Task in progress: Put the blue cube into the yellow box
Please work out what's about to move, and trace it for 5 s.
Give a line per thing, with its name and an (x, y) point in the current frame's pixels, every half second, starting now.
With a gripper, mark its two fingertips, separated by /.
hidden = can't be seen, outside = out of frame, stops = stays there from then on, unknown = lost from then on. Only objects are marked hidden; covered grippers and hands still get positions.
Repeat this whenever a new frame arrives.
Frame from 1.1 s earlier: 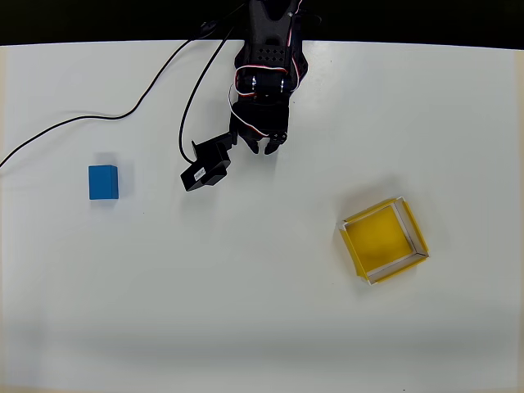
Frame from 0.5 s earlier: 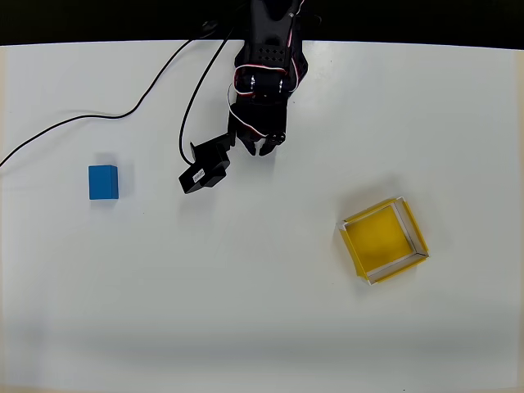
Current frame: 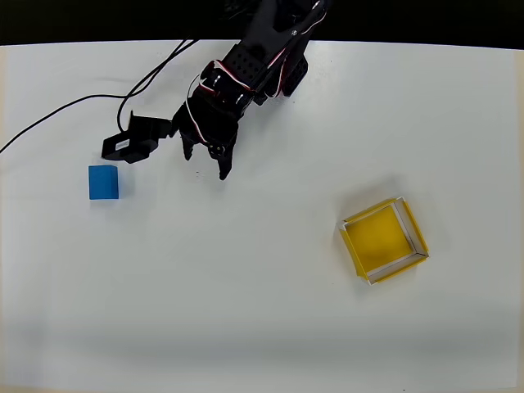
blue cube: (103, 182) (103, 182) (103, 182) (103, 182) (103, 182) (103, 182) (108, 184) (102, 183) (140, 211) (189, 246) (239, 282)
gripper: (190, 160)/(217, 177) (98, 148)/(125, 188) (71, 150)/(101, 200) (69, 163)/(110, 204) (71, 173)/(113, 210) (84, 176)/(126, 210) (95, 176)/(130, 204) (88, 179)/(107, 194) (83, 182)/(99, 196) (109, 235)/(129, 249) (220, 293)/(248, 298)

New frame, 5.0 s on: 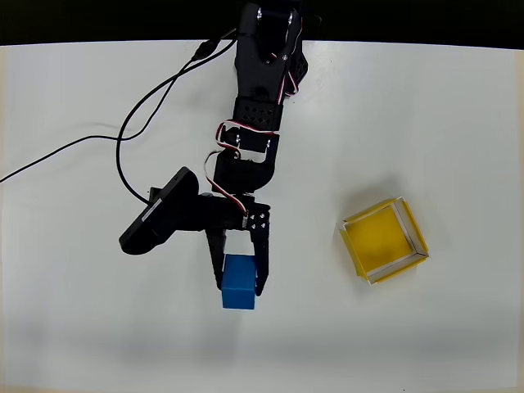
blue cube: (239, 282) (329, 272) (374, 261) (391, 251) (397, 244) (394, 240) (386, 233) stops
gripper: (220, 293)/(248, 298) (319, 291)/(346, 287) (370, 282)/(396, 275) (386, 261)/(410, 256) (385, 253)/(407, 249) (380, 246)/(402, 243) (375, 255)/(412, 249) (340, 287)/(352, 284) (267, 239)/(267, 239) (249, 183)/(249, 183) (255, 151)/(255, 151)

